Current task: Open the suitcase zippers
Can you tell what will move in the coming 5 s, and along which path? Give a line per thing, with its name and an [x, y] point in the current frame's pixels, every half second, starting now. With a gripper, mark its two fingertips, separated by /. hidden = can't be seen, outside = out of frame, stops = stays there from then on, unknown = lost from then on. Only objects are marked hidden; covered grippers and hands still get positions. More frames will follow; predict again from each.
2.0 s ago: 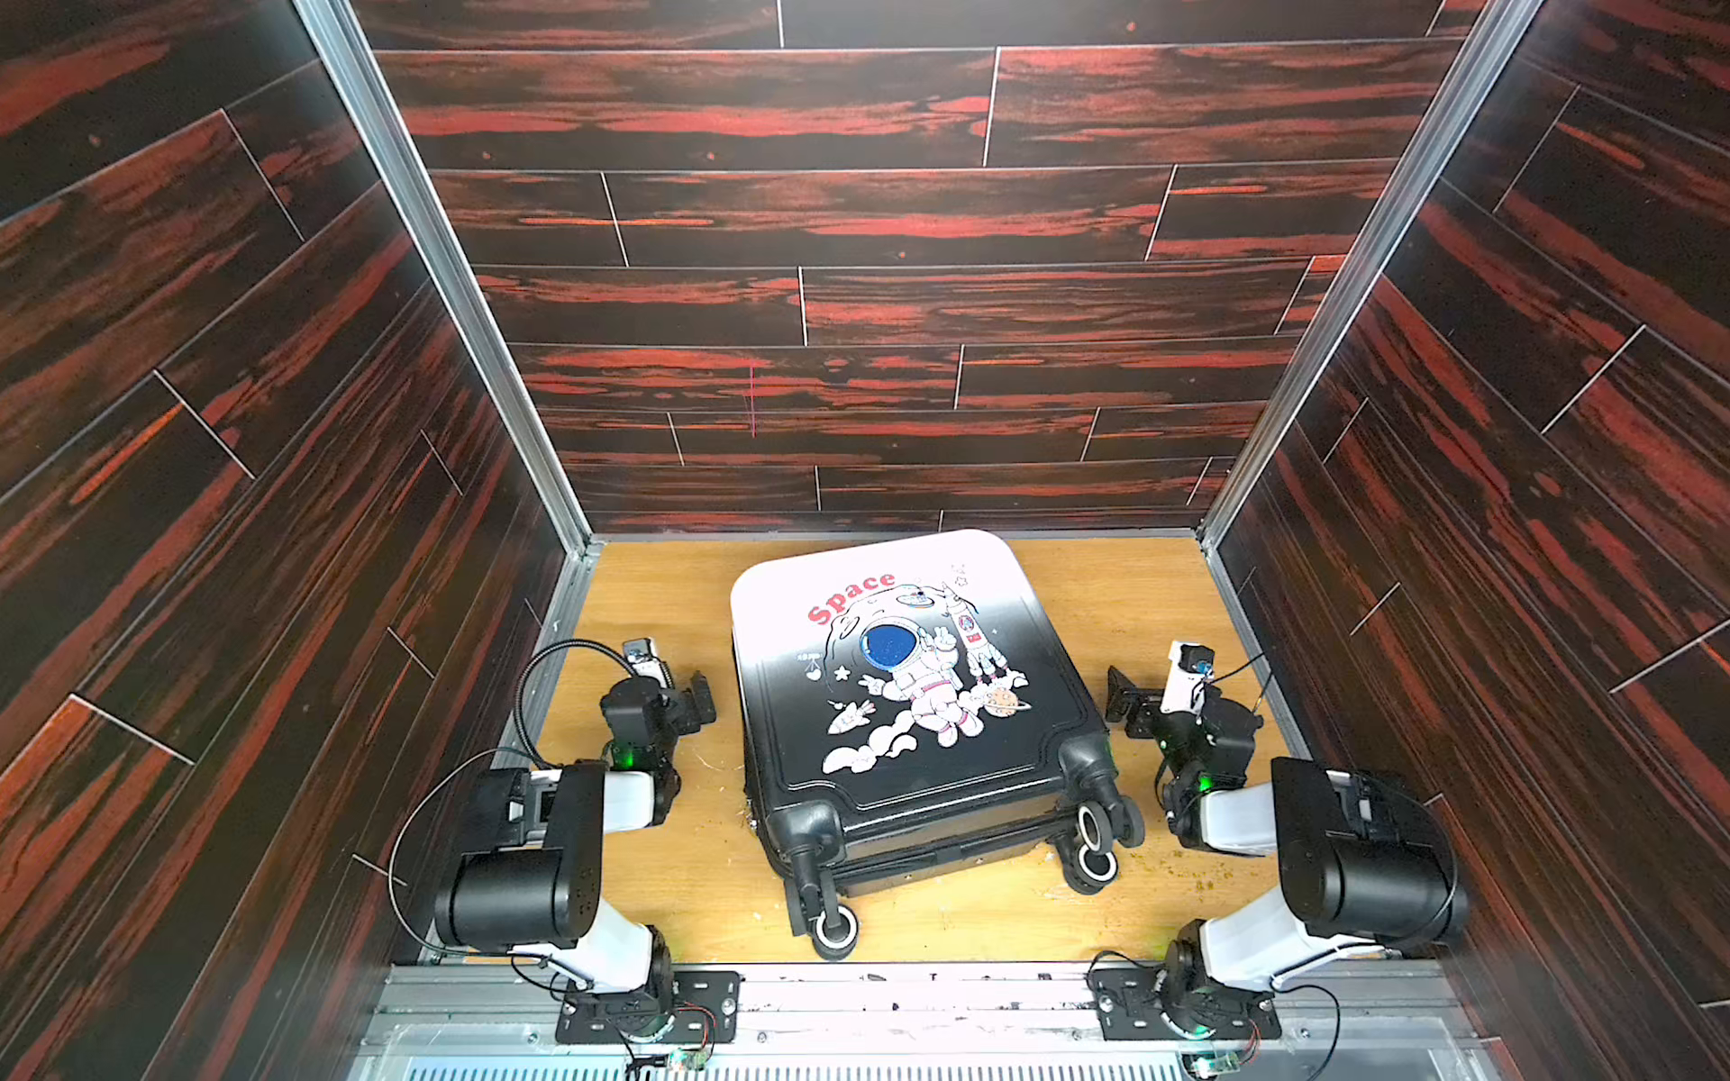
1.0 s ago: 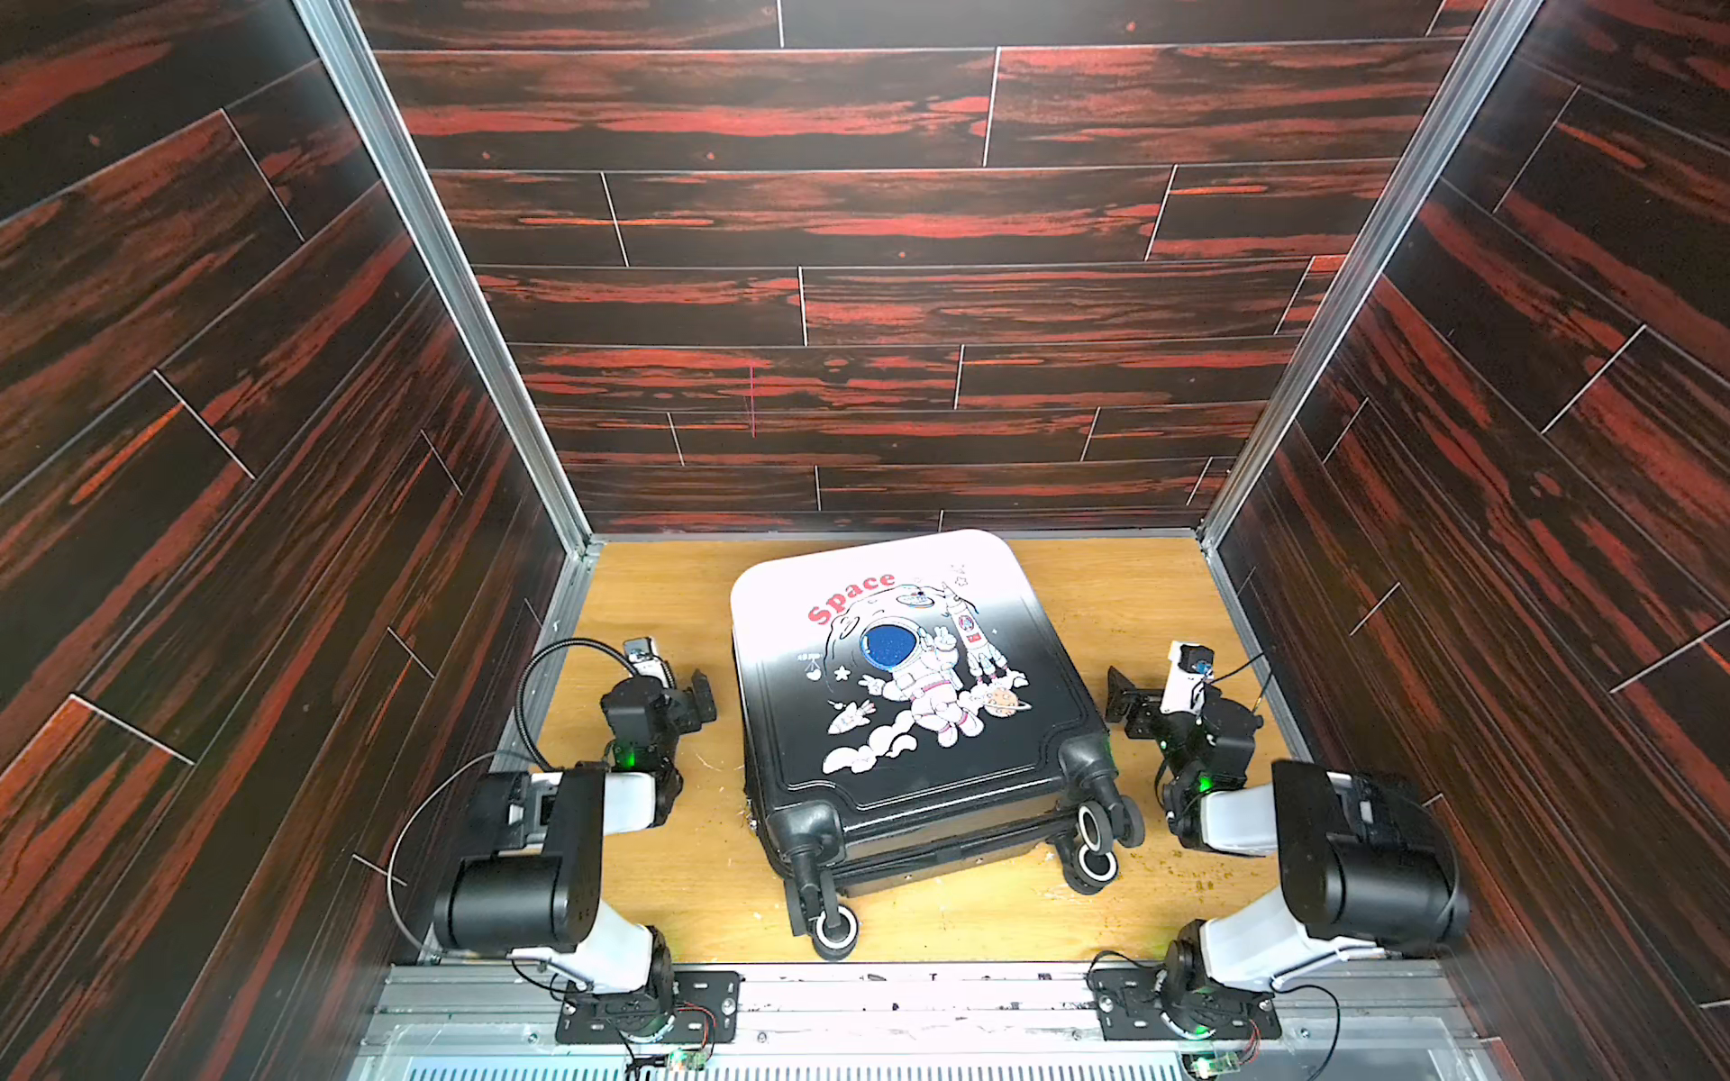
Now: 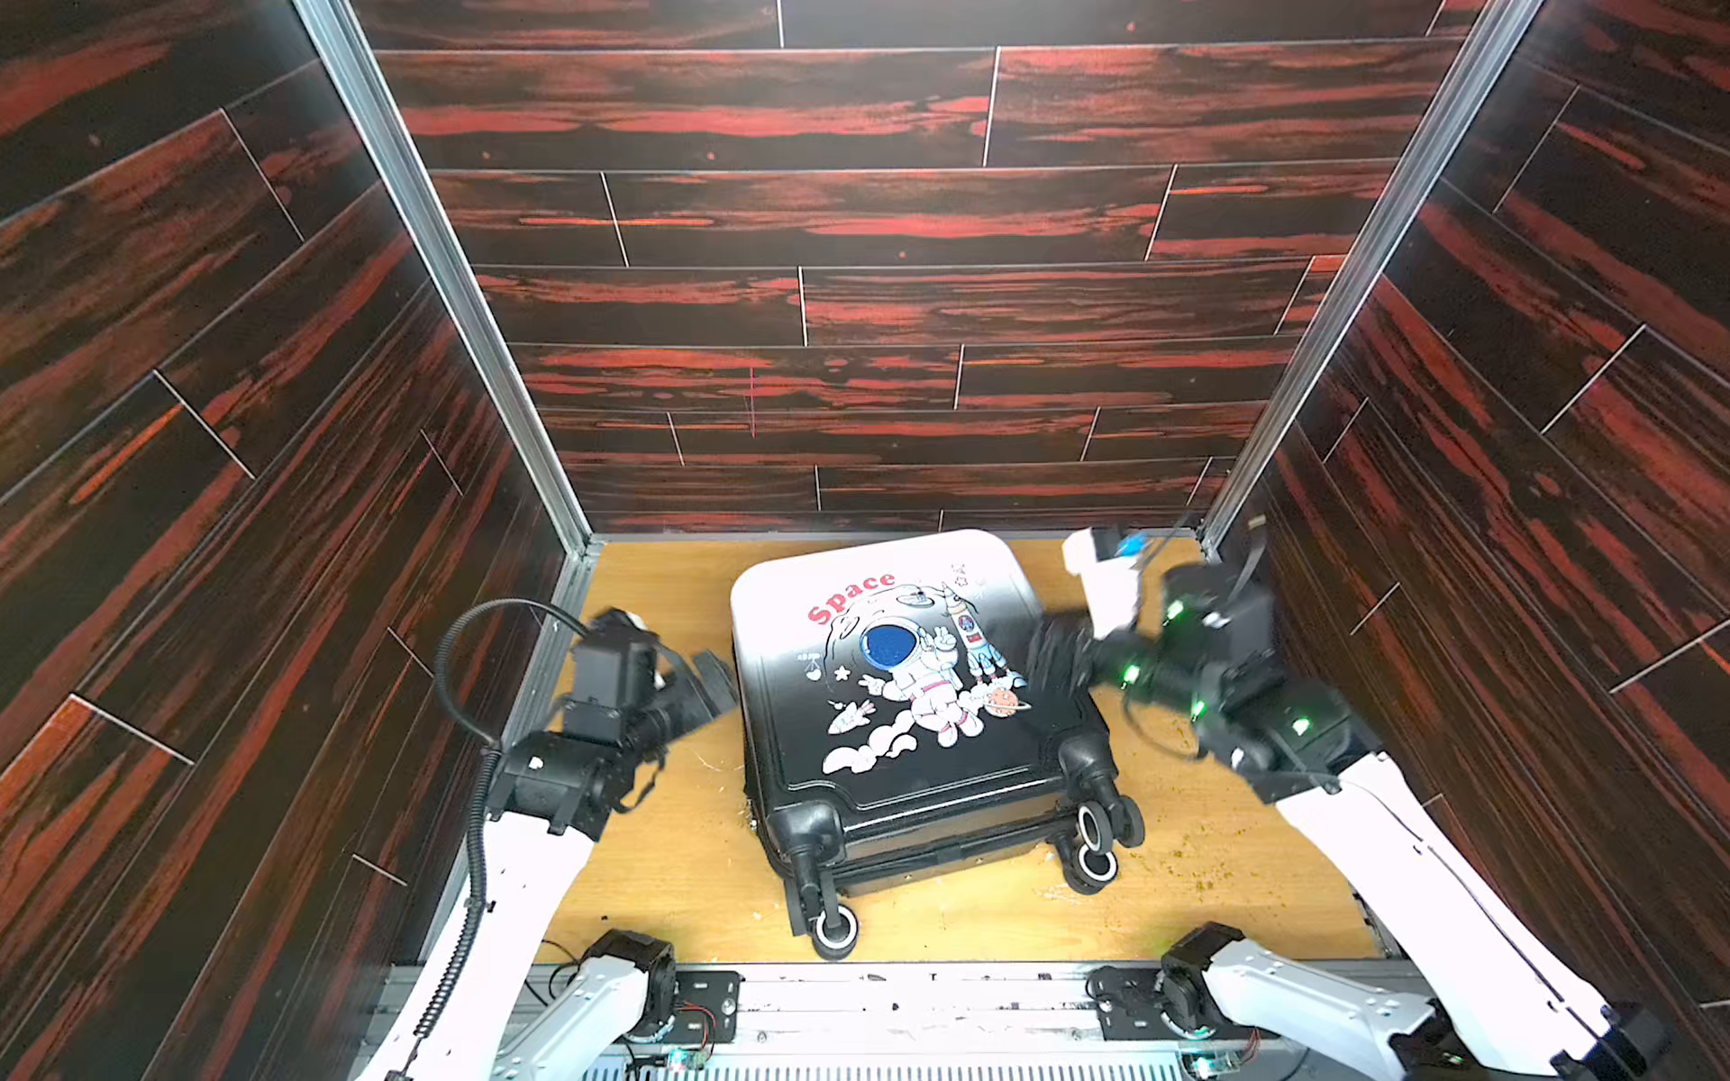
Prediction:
space-print suitcase: [911, 713] [914, 711] [957, 642] [960, 624] [960, 624] [960, 624] [966, 621] [971, 616] [972, 614] [962, 610] [944, 604]
left gripper: [703, 651]/[730, 692] [803, 743]/[816, 789] [867, 713]/[881, 752] [803, 766]/[847, 775] [825, 757]/[857, 771] [855, 751]/[871, 764] [864, 745]/[877, 756] [876, 738]/[887, 748] [878, 736]/[889, 747] [878, 741]/[890, 752] [878, 751]/[891, 762]
right gripper: [1030, 630]/[1038, 697] [903, 886]/[954, 922] [943, 771]/[974, 817] [989, 745]/[1019, 775] [971, 765]/[1004, 739] [971, 782]/[990, 742] [959, 789]/[978, 752] [956, 789]/[975, 759] [947, 766]/[972, 775] [926, 740]/[952, 766] [898, 713]/[922, 741]

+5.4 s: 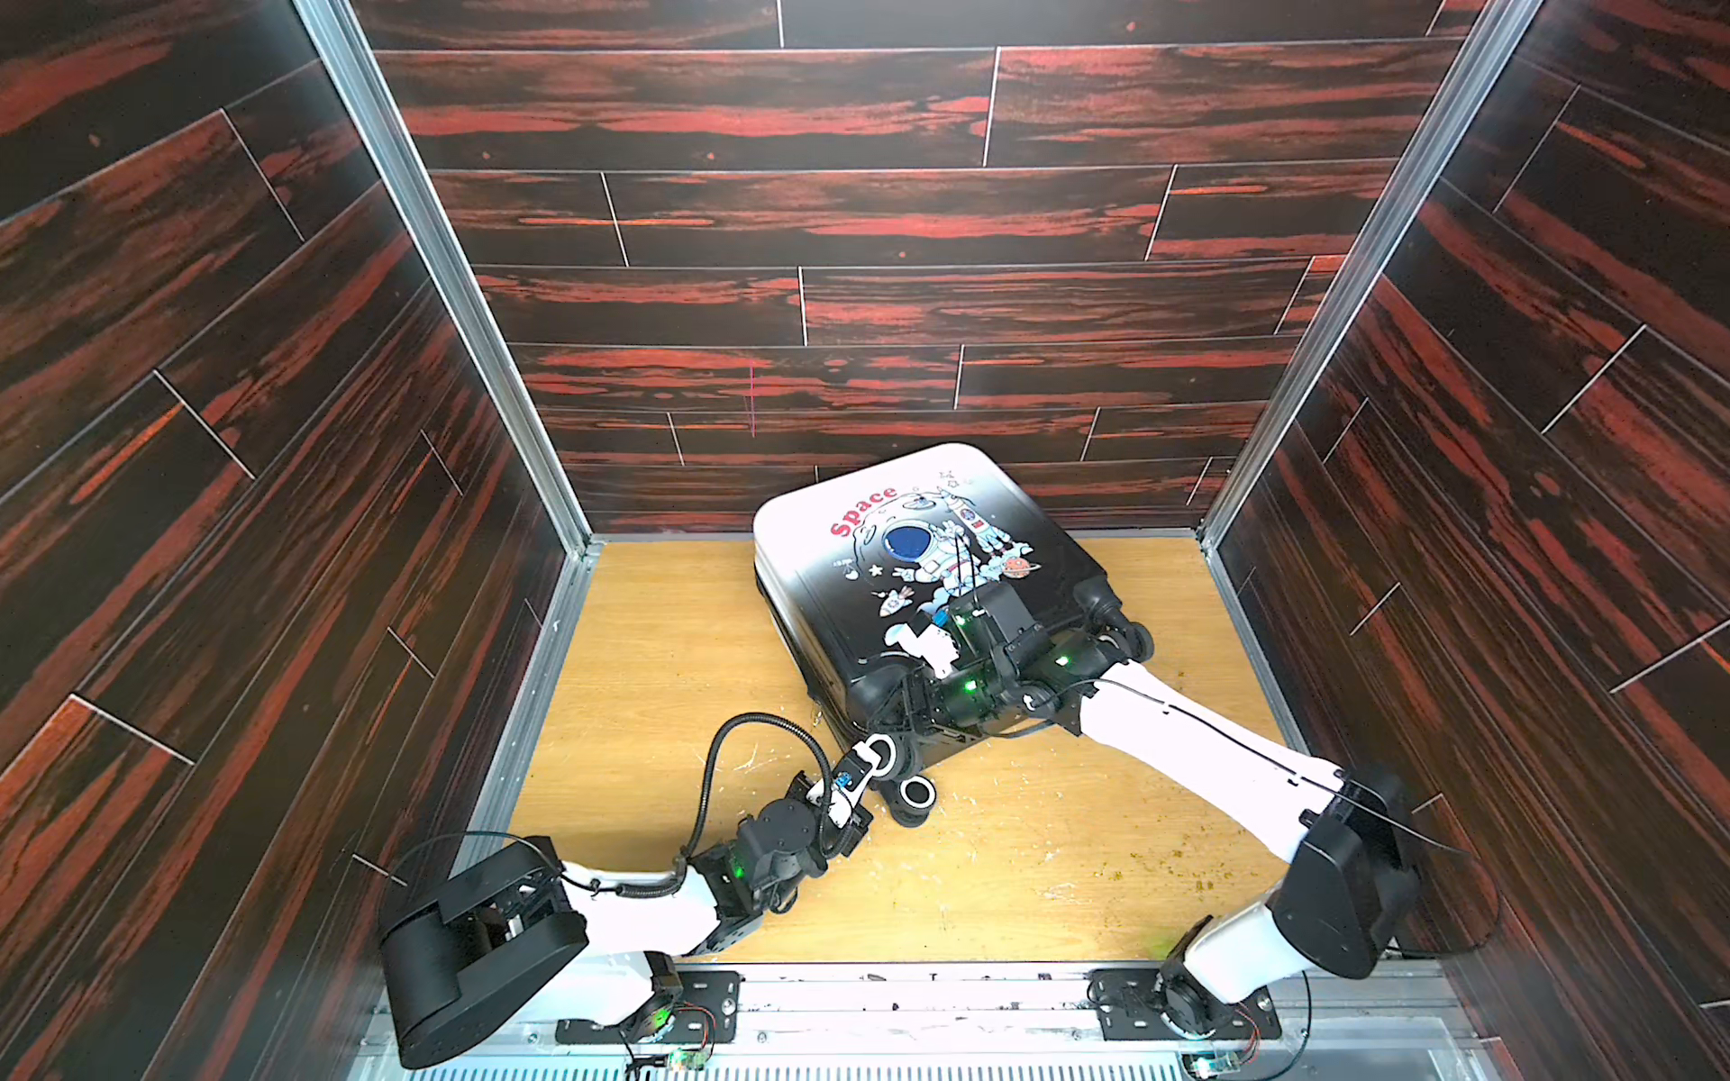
left gripper: [878, 759]/[892, 770] [909, 772]/[923, 785] [939, 785]/[955, 800] [895, 717]/[922, 739] [870, 694]/[899, 731] [864, 692]/[894, 732] stops
right gripper: [876, 692]/[898, 722] [877, 674]/[895, 705] [878, 657]/[893, 689] [951, 642]/[972, 678] [949, 717]/[977, 757] [922, 768]/[961, 799] [917, 783]/[956, 757] [886, 786]/[914, 764] [868, 775]/[894, 751] [863, 771]/[892, 748] [879, 764]/[904, 745]

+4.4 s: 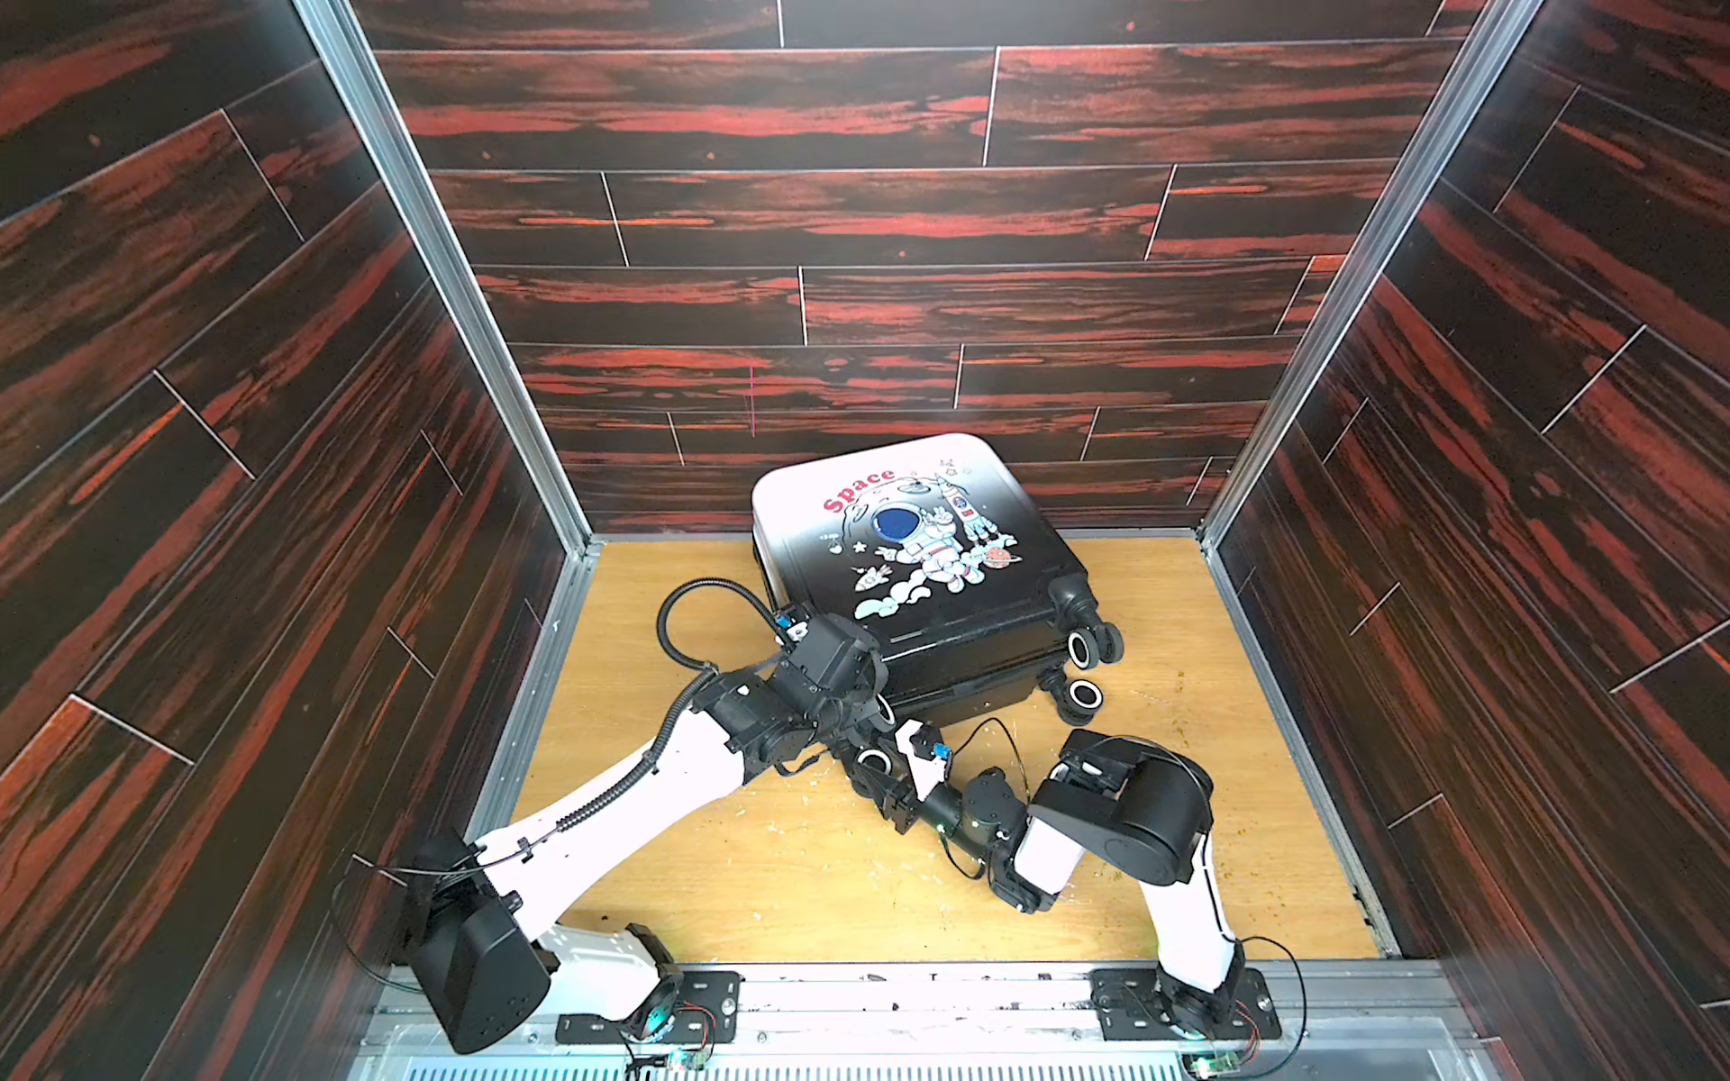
space-print suitcase: [916, 586] [918, 586] [920, 586] [924, 586] [947, 583] [957, 579] [955, 577] [949, 584] [941, 597] stops
left gripper: [860, 689]/[887, 724] [861, 688]/[888, 723] [861, 687]/[889, 722] [872, 689]/[899, 724] [926, 688]/[948, 725] [946, 685]/[965, 723] [940, 684]/[959, 722] [911, 685]/[930, 724] [867, 688]/[886, 728] [817, 678]/[838, 720] [765, 659]/[789, 703]
right gripper: [860, 773]/[889, 749] [876, 765]/[902, 746] [892, 757]/[914, 743] [914, 758]/[938, 742] [924, 758]/[948, 740] [923, 748]/[943, 733] [920, 742]/[939, 728] [941, 733]/[958, 721] [977, 721]/[992, 712] [1005, 713]/[1019, 706] [1027, 708]/[1041, 703]

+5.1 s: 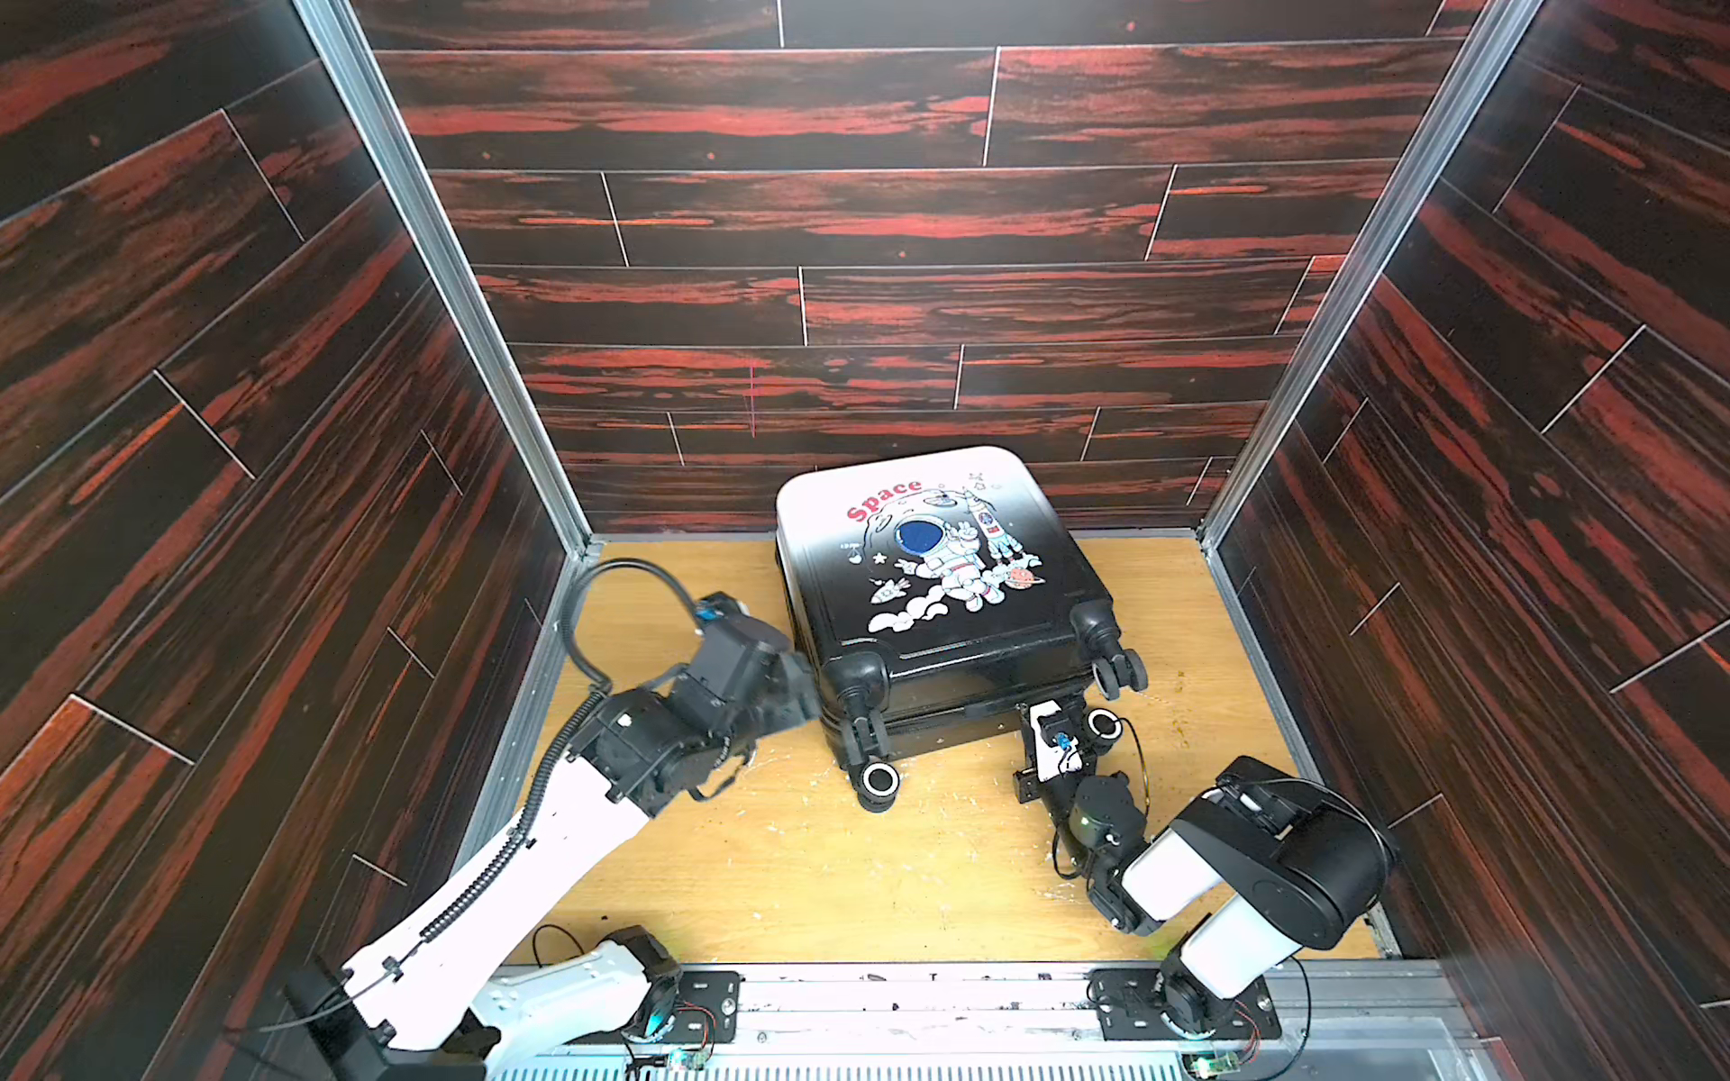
space-print suitcase: [943, 603] [943, 603] [938, 600] [914, 598] [888, 596] [866, 595] [856, 595] [843, 595] [822, 599] stops
left gripper: [797, 668]/[819, 713] [868, 695]/[887, 738] [857, 692]/[873, 735] [815, 686]/[836, 725] [777, 680]/[801, 716] [758, 678]/[784, 716] [743, 678]/[774, 715] [727, 680]/[759, 713] [706, 689]/[740, 719] [753, 607]/[750, 662] [889, 672]/[916, 693]
right gripper: [1027, 708]/[1041, 703] [1022, 708]/[1035, 703] [1019, 705]/[1033, 700] [997, 707]/[1012, 700] [970, 706]/[987, 698] [938, 696]/[954, 688] [935, 697]/[956, 687] [954, 694]/[976, 684] [964, 684]/[989, 675] [952, 709]/[973, 698] [942, 723]/[963, 714]

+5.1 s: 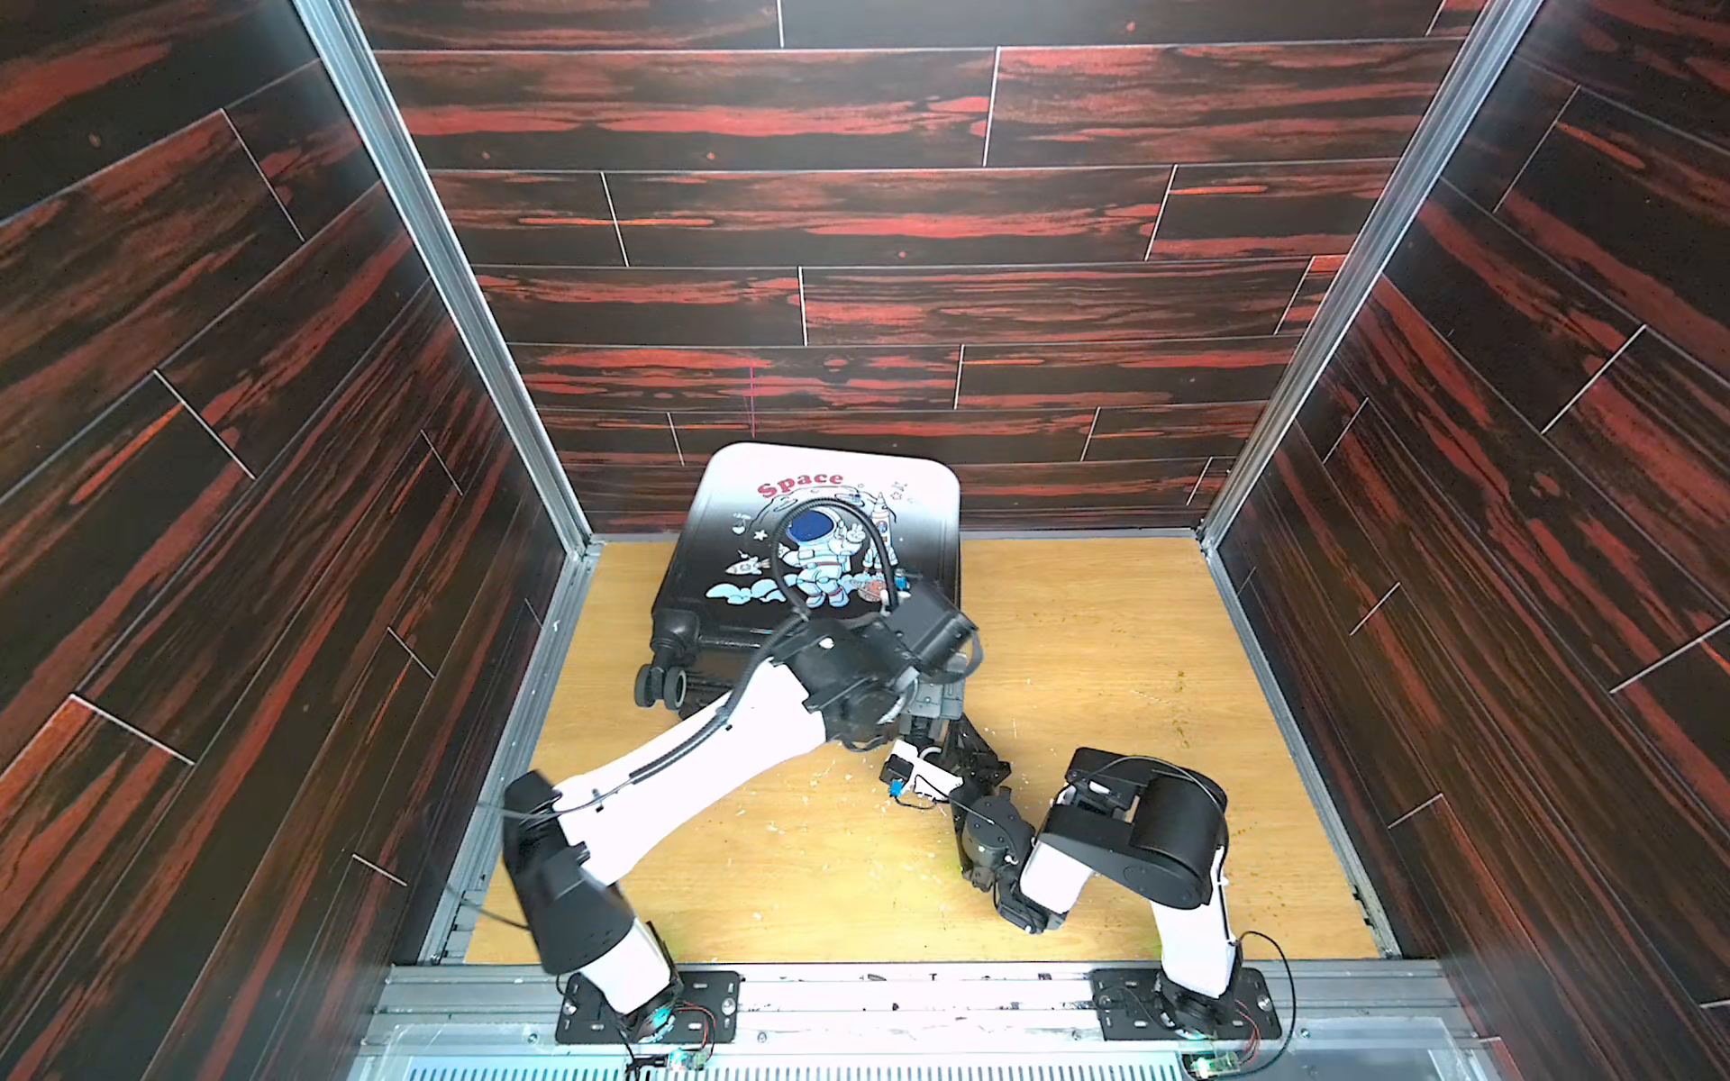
space-print suitcase: [811, 592] [806, 592] [803, 594] [796, 601] [792, 606] [789, 609] [787, 615] [795, 626] [835, 622] [870, 612] [895, 595]
left gripper: [919, 695]/[957, 705] [922, 711]/[965, 722] [889, 736]/[930, 749] [854, 744]/[896, 754] [840, 749]/[877, 757] [831, 754]/[868, 764] [819, 773]/[846, 779] [803, 791]/[824, 802] [805, 765]/[801, 796] [787, 716]/[771, 760] [741, 633]/[733, 681]
right gripper: [941, 724]/[962, 716] [927, 740]/[949, 732] [914, 743]/[936, 735] [899, 748]/[914, 740] [893, 746]/[904, 741] [902, 746]/[910, 741] [917, 721]/[928, 715] [964, 660]/[975, 652] [1019, 644]/[1030, 638] [1027, 661]/[1038, 656] [965, 727]/[976, 721]

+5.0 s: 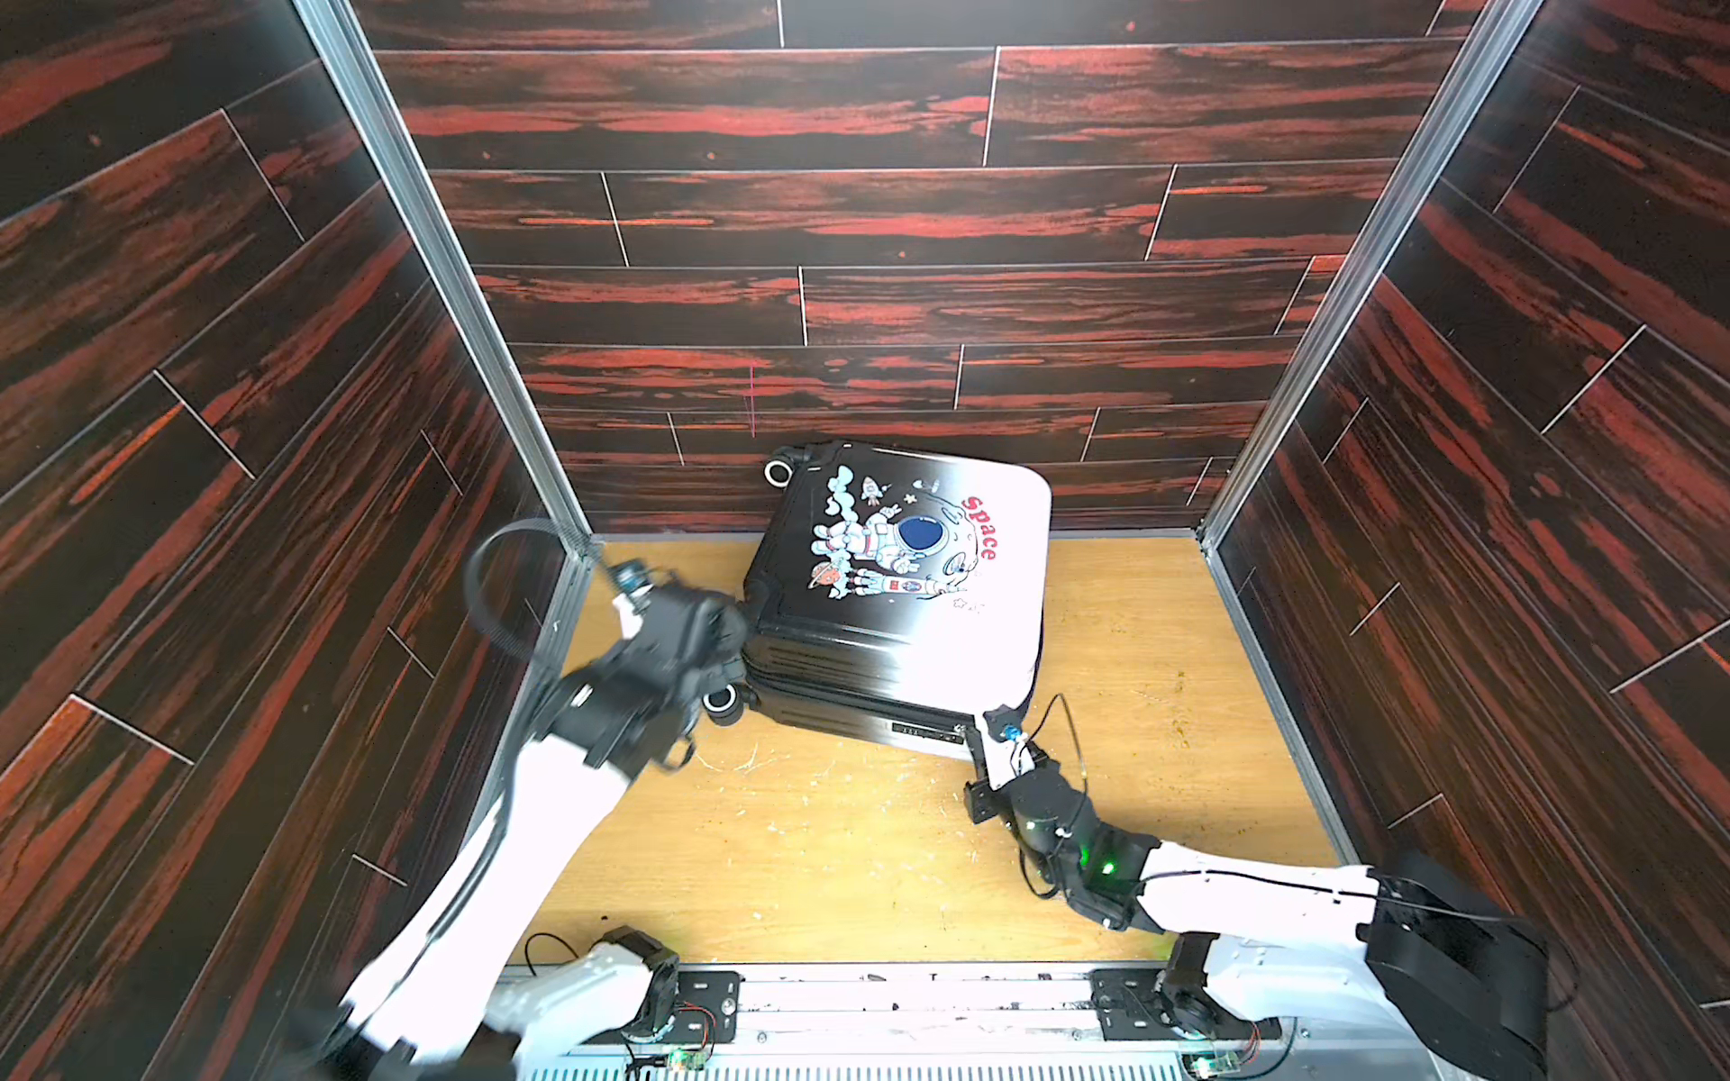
space-print suitcase: [895, 595] [892, 602] [892, 603] [892, 603] [892, 606] [892, 608] [889, 611] [892, 611] [900, 612] [885, 620] [868, 627]
left gripper: [741, 632]/[732, 681] [822, 687]/[828, 707] [835, 700]/[843, 713] [833, 700]/[843, 713] [812, 698]/[825, 712] [803, 704]/[816, 717] [816, 715]/[829, 729] [826, 720]/[840, 734] [826, 714]/[839, 728] [793, 705]/[806, 722] [773, 703]/[787, 722]
right gripper: [965, 727]/[976, 722] [936, 746]/[947, 741] [927, 751]/[938, 746] [927, 751]/[938, 746] [920, 759]/[931, 753] [914, 762]/[925, 757] [900, 765]/[910, 759] [899, 765]/[909, 759] [905, 769]/[915, 763] [917, 783]/[928, 775] [941, 770]/[954, 762]

